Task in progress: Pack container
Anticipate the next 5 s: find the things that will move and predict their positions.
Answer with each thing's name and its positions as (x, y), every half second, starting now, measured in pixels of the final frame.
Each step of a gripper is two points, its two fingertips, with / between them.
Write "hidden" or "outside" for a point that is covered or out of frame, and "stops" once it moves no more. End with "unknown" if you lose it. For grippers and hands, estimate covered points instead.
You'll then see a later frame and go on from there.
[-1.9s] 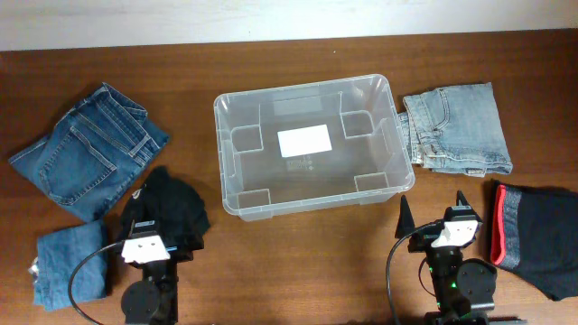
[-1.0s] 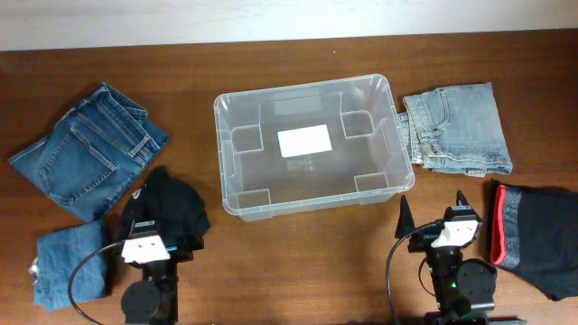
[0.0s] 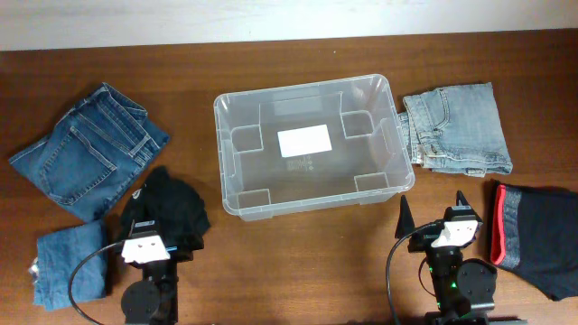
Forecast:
robot's left gripper: (135, 212)/(185, 204) (135, 212)/(185, 204) (144, 210)/(193, 206) (158, 205)/(206, 208) stops
robot's right gripper: (404, 198)/(452, 194) (404, 198)/(452, 194) (404, 198)/(452, 194) (404, 198)/(452, 194) (405, 196)/(453, 192) (442, 183)/(500, 182) (471, 129)/(539, 134) (499, 88)/(558, 97) (533, 99)/(575, 120) (493, 138)/(526, 157) (478, 148)/(508, 165)

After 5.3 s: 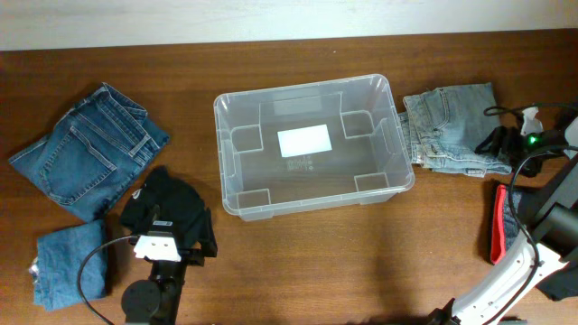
clear plastic bin: (312, 146) (312, 146) (312, 146) (309, 146) (304, 146) (299, 146) stops
folded light blue jeans: (455, 130) (450, 128) (446, 127) (438, 127) (427, 125) (416, 124) (414, 124) (414, 124) (414, 124) (445, 117) (453, 93)
robot's right gripper: (476, 151)/(498, 166) (474, 154)/(480, 158) (498, 147)/(500, 148) (468, 137)/(470, 137) (445, 153)/(452, 153) (419, 150)/(457, 159) (412, 136)/(443, 156) (419, 131)/(445, 156) (430, 143)/(436, 148) (441, 146)/(441, 146) (484, 72)/(485, 72)

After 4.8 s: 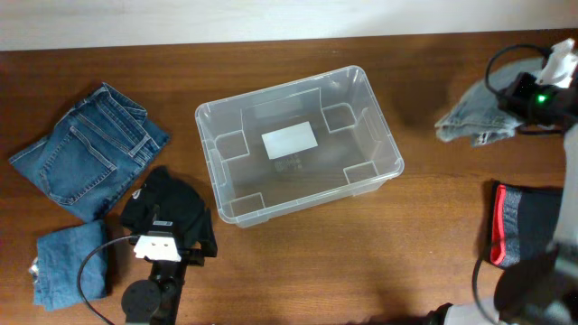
clear plastic bin: (298, 146) (298, 146) (298, 146) (305, 153) (312, 158) stops
folded light blue jeans: (492, 107) (393, 73) (373, 106) (372, 130) (381, 134) (370, 137) (346, 139) (322, 141) (326, 150) (316, 152) (325, 155)
robot's right gripper: (499, 95)/(500, 95) (404, 87)/(405, 87) (366, 117)/(366, 116) (381, 137)/(382, 137) (390, 146)/(391, 146) (364, 126)/(365, 126) (344, 126)/(345, 125) (326, 139)/(327, 138) (338, 149)/(338, 149) (326, 150)/(326, 150) (335, 154)/(345, 153)

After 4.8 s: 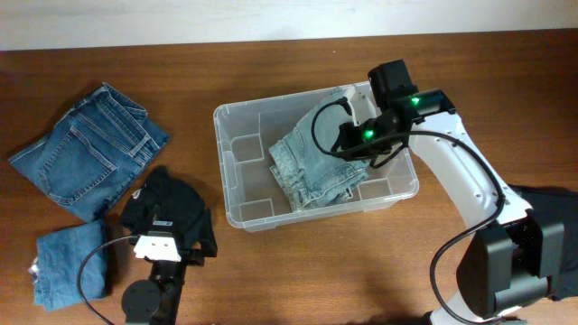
folded light blue jeans: (321, 153) (331, 159) stops
robot's right gripper: (333, 152)/(336, 152) (355, 155)/(368, 153) (381, 157)/(381, 157) (372, 174)/(373, 174) (370, 179)/(372, 178) (372, 136)/(373, 136) (334, 172)/(334, 172) (286, 236)/(286, 236) (273, 246)/(273, 246) (264, 240)/(264, 240) (258, 237)/(258, 237)

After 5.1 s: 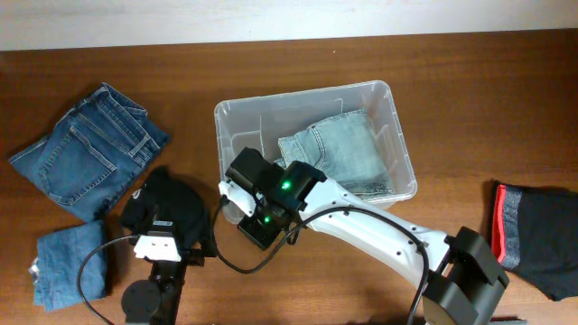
robot's right gripper: (253, 234)/(253, 234) (248, 226)/(251, 222) (246, 226)/(249, 223) (377, 167)/(383, 165) (494, 172)/(536, 190) (492, 194)/(536, 214) (478, 218)/(520, 237) (492, 225)/(520, 241) (491, 224)/(511, 236) (501, 229)/(504, 231) (511, 210)/(512, 210)

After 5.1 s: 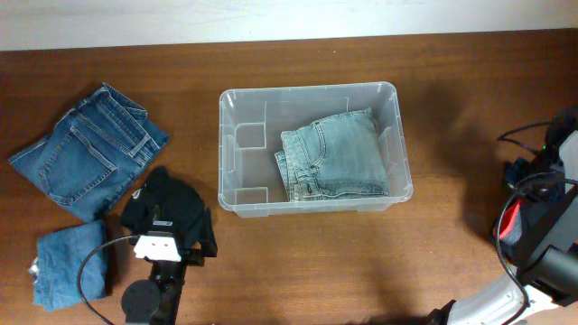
black garment with red waistband: (536, 225) (527, 203) (500, 153) (439, 88) (370, 86) (372, 97) (368, 113) (351, 124) (339, 118) (339, 127) (340, 143)
robot's right gripper: (513, 204)/(513, 205) (509, 184)/(509, 184) (501, 146)/(501, 146) (438, 92)/(439, 92) (359, 94)/(359, 94) (356, 101)/(356, 100) (373, 107)/(373, 107) (360, 109)/(361, 109) (349, 109)/(350, 109) (350, 120)/(350, 120) (349, 153)/(353, 149)

